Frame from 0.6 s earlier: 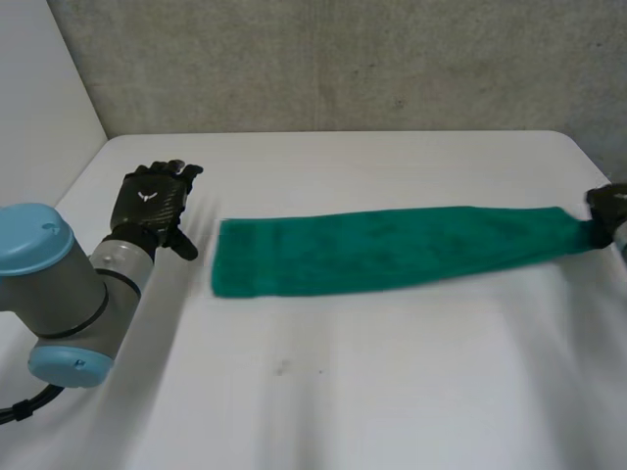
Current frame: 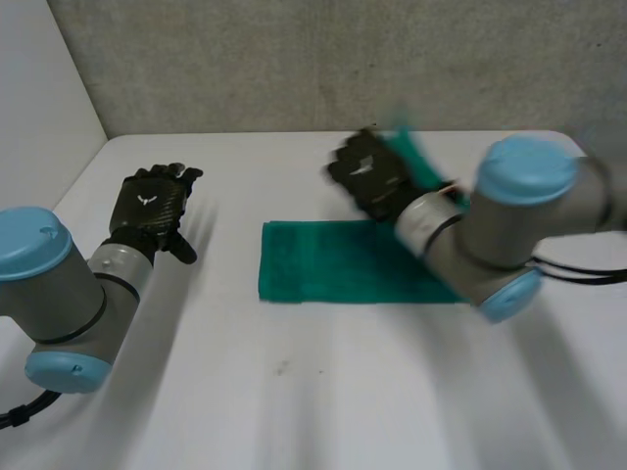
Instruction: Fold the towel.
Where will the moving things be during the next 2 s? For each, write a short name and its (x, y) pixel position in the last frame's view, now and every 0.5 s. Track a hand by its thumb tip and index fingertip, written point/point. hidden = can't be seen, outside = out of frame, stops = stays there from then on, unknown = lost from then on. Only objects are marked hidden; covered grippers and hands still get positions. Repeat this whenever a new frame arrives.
green towel: (380, 241) (342, 260) (332, 256) (323, 258) (317, 268)
left robot hand: (193, 259)/(202, 172) (212, 257)/(223, 167) (233, 254)/(245, 161) (261, 258)/(269, 165) (291, 267)/(293, 179)
right robot hand: (361, 202)/(332, 175) (347, 259)/(305, 186) (324, 258)/(299, 217) (322, 261)/(305, 221) (346, 268)/(326, 190)

